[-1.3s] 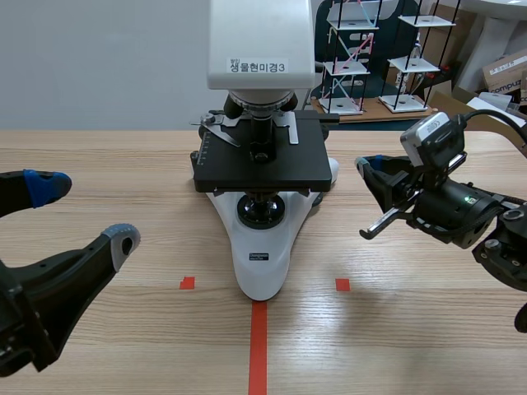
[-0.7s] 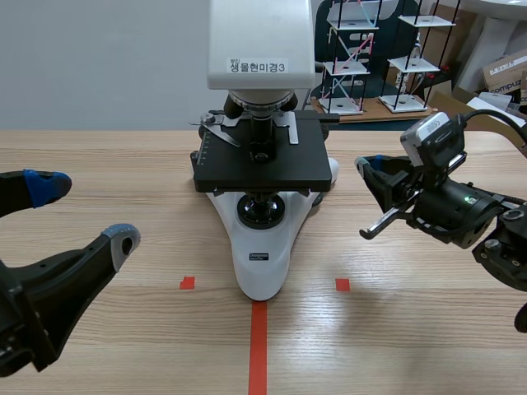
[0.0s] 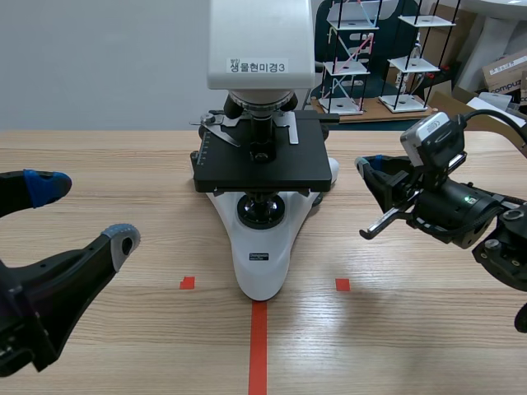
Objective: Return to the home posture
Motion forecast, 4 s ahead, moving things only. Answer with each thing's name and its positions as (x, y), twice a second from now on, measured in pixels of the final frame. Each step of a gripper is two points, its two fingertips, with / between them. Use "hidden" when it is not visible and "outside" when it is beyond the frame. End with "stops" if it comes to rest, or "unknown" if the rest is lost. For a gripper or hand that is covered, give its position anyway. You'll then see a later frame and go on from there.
right gripper: (366, 160)/(358, 162) (405, 175)/(379, 185) (445, 190)/(399, 208) (485, 206)/(419, 231) (484, 196)/(417, 223) (489, 192)/(414, 222) (493, 188)/(413, 221) stops

